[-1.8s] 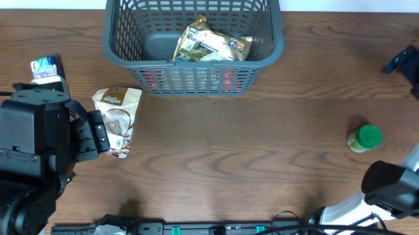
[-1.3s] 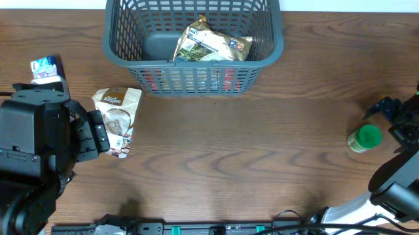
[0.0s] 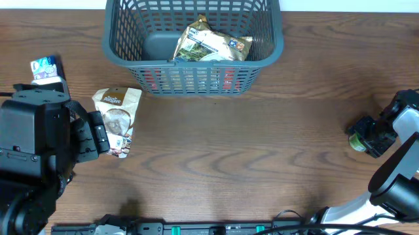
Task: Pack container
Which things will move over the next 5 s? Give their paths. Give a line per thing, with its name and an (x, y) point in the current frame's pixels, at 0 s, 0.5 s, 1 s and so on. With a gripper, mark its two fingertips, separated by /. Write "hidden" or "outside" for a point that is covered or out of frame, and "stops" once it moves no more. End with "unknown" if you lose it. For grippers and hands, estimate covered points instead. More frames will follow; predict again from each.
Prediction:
green-lidded jar: (365, 138) (342, 93) (319, 48) (296, 3) hidden hidden (209, 46) stops
robot's left gripper: (45, 128)/(94, 119) (45, 128)/(94, 119) (45, 128)/(94, 119) (45, 128)/(94, 119) (45, 128)/(94, 119) (42, 129)/(97, 119) (42, 129)/(97, 119) (50, 121)/(103, 115) (75, 101)/(116, 98) (88, 124)/(120, 119) (101, 131)/(129, 128)
robot's right gripper: (351, 135)/(365, 149) (348, 133)/(361, 147) (351, 62)/(371, 73) (274, 16)/(301, 4) (220, 35)/(237, 19) (217, 66)/(233, 52) outside (392, 19)/outside (375, 47)/(410, 68) (363, 58)/(397, 76) (361, 57)/(395, 74)

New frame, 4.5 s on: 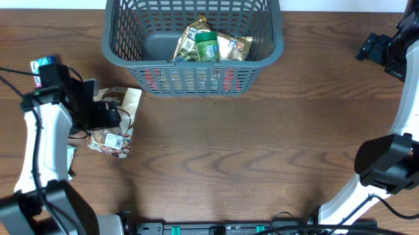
beige and brown snack pouch: (115, 122) (116, 125) (117, 127) (120, 122) (134, 87) (148, 51) (165, 24) (183, 31) (172, 37) (168, 39) (168, 39)
robot's left gripper: (88, 124)/(120, 119) (101, 131)/(129, 128) (101, 134)/(127, 131) (114, 139)/(117, 138) (99, 120)/(103, 119) (91, 58)/(96, 58) outside (168, 23)/(170, 26) (151, 18)/(170, 43) outside/(158, 14) (7, 57)/(59, 55)
robot's right gripper: (363, 58)/(397, 76) (361, 57)/(395, 74) (361, 57)/(396, 73) (361, 57)/(396, 73) (361, 57)/(396, 73) (361, 57)/(396, 73) (359, 58)/(394, 74) (358, 60)/(393, 75) (358, 62)/(392, 78) stops

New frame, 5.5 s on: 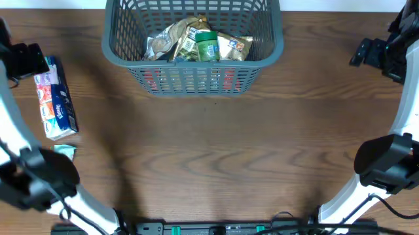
blue Kleenex tissue multipack: (54, 97) (54, 97) (54, 97) (54, 97) (52, 82) hidden hidden hidden hidden (177, 33) (177, 33)
robot's left gripper: (2, 81)/(42, 69) (34, 96)/(66, 86) (38, 95)/(68, 86) (51, 95)/(61, 92) (55, 83)/(62, 80) outside/(110, 5) outside (191, 22)/(194, 31) outside/(192, 30) (4, 54)/(64, 52) (1, 124)/(42, 103)

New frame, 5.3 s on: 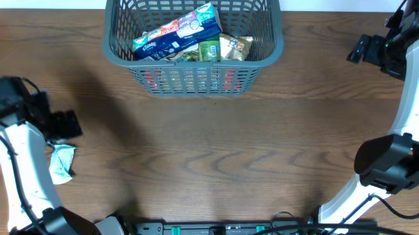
small teal packet: (61, 164) (61, 164) (61, 164) (61, 164) (61, 164) (62, 164) (63, 164) (63, 148) (91, 92) (168, 7) (187, 46)
robot's left gripper: (40, 142)/(77, 131) (47, 140)/(83, 136) (34, 148)/(70, 143) (52, 157)/(84, 154) (51, 166)/(82, 160) (52, 166)/(83, 161) (64, 164)/(72, 162) (71, 157)/(73, 157) (56, 75)/(59, 75) (155, 3)/(157, 6) (178, 40)/(179, 42)

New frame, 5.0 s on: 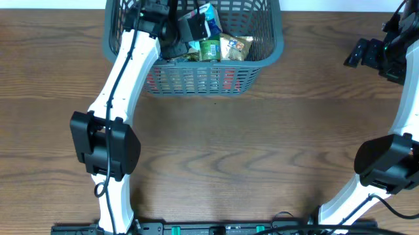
small teal packet: (187, 46) (178, 70) stops
robot's left gripper: (178, 40)/(179, 42) (167, 33)/(181, 62) (50, 10)/(97, 23) (26, 58)/(75, 58) (56, 124)/(99, 120) (57, 140)/(101, 135) stops
robot's right gripper: (350, 63)/(384, 77) (350, 62)/(384, 76) (324, 12)/(360, 15) (327, 20)/(368, 23) (328, 51)/(374, 54) (299, 115)/(337, 115) (297, 143)/(333, 142) (297, 143)/(334, 143) (307, 158)/(346, 157) (297, 125)/(335, 122) (291, 132)/(325, 130)

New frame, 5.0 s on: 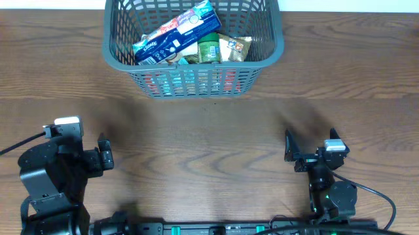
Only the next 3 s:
robot's left gripper: (57, 140)/(101, 136) (57, 140)/(101, 136) (59, 142)/(104, 138) (86, 145)/(130, 150) (106, 127)/(143, 130) (109, 132)/(144, 133) (110, 132)/(144, 132)

